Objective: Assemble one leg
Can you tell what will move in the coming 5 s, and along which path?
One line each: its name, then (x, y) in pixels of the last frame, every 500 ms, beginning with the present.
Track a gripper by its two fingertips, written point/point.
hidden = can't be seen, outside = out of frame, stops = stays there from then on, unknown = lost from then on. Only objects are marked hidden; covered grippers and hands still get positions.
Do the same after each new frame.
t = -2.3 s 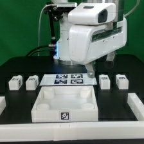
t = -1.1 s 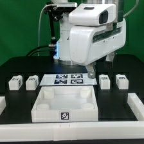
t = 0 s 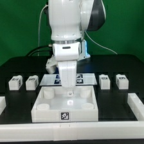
white square tabletop: (66, 104) (66, 103) (66, 102) (65, 102) (90, 105) (100, 108) (104, 110) stops
robot gripper: (70, 96)/(70, 82) (70, 94)/(70, 87) (70, 93)/(70, 89) (70, 93)/(70, 90) (90, 95)/(90, 91) (99, 99)/(98, 95) (102, 102)/(101, 96) (103, 104)/(100, 94) (103, 104)/(99, 90) (105, 96)/(105, 83) (116, 76)/(129, 66)

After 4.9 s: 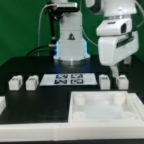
white table leg with tags: (122, 82) (122, 82) (122, 82) (122, 82) (122, 82) (122, 82) (123, 82) (124, 82) (124, 77) (124, 69) (123, 62)
robot gripper: (116, 76)/(127, 66) (115, 76)/(135, 69) (113, 76)/(140, 71) (113, 74)/(140, 71) (112, 75)/(140, 72) (112, 78)/(139, 77) (114, 80)/(135, 79) (118, 81)/(131, 80) (118, 77)/(130, 77) (117, 70)/(130, 70) (116, 64)/(131, 63)

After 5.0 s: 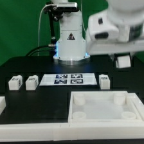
white table leg with tags: (123, 62) (124, 59) (129, 53) (134, 52) (132, 61) (132, 71) (133, 90) (130, 95) (130, 99) (131, 100) (131, 101)
robot gripper: (116, 64)/(131, 63) (116, 58)/(132, 56) (120, 51)/(137, 48) (125, 49)/(143, 46) (122, 58)/(141, 55) (122, 68)/(141, 65) (123, 87)/(142, 84) (121, 90)/(139, 88) (121, 95)/(139, 92) (120, 97)/(141, 94) (116, 99)/(143, 94)

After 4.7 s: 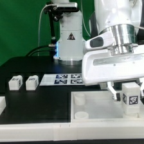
robot gripper: (119, 98)/(142, 94) (114, 99)/(143, 94) (115, 96)/(143, 91) (114, 95)/(143, 89) (113, 94)/(143, 87) (119, 93)/(141, 88) (123, 92)/(139, 91) (122, 91)/(139, 96) (123, 91)/(139, 100) (121, 92)/(143, 103) (118, 95)/(143, 101)

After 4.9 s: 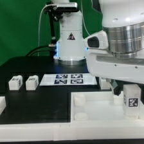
robot gripper: (118, 94)/(143, 101) (121, 96)/(142, 100) (123, 96)/(139, 101) (124, 94)/(137, 104) (125, 94)/(139, 104) (125, 95)/(140, 101) (125, 96)/(142, 97) (124, 96)/(140, 99) (125, 94)/(137, 103) (123, 94)/(139, 103) (118, 95)/(143, 101)

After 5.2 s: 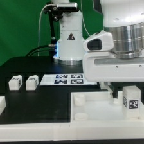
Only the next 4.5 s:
white table leg with tags: (132, 103) (131, 103) (129, 103) (133, 104) (131, 104) (131, 104) (131, 104) (130, 104) (130, 104) (132, 104)
robot gripper: (116, 97)/(143, 98) (114, 100)/(142, 95) (119, 99)/(137, 99) (128, 96)/(137, 106) (127, 93)/(137, 109) (120, 95)/(142, 107) (118, 97)/(143, 104) (118, 100)/(143, 100) (121, 99)/(138, 104) (127, 96)/(136, 106)

